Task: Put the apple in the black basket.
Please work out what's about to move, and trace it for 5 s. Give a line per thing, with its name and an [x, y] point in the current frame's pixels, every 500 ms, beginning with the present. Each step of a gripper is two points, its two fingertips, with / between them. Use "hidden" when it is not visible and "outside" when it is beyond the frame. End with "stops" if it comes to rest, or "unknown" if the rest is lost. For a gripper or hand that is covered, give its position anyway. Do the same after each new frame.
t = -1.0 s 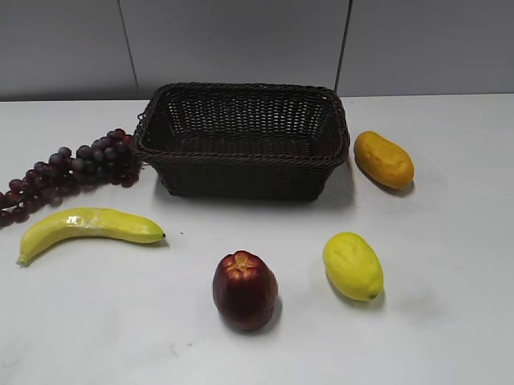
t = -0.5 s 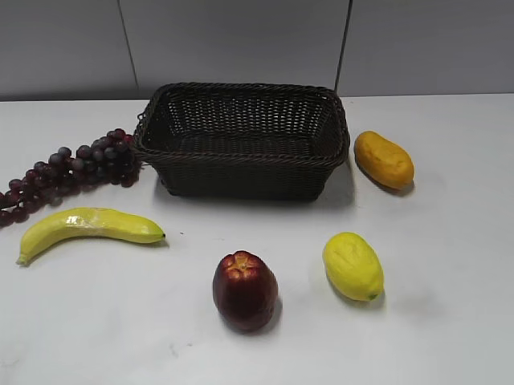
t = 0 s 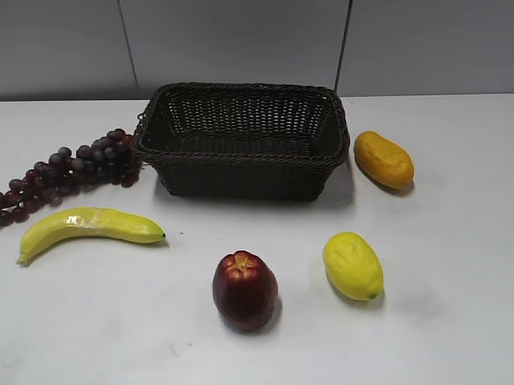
dark red apple: [245, 290] [245, 290] [245, 290] [245, 290] [245, 290] [245, 290] [246, 282] [248, 274] [236, 145] [245, 83] [246, 130]
robot's right gripper: outside outside outside [359, 194]/[408, 179] [222, 254]/[271, 228] [223, 283]/[270, 259] [221, 288]/[265, 266] [224, 282]/[266, 259] [201, 139]/[246, 116] [235, 55]/[276, 45] [228, 125]/[260, 116]

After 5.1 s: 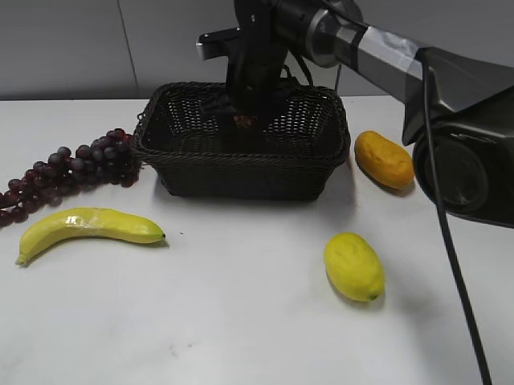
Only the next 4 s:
robot's right gripper: [227, 133]/[258, 124] [226, 137]/[263, 126] [231, 76]/[272, 67] [336, 0]/outside outside outside outside outside outside

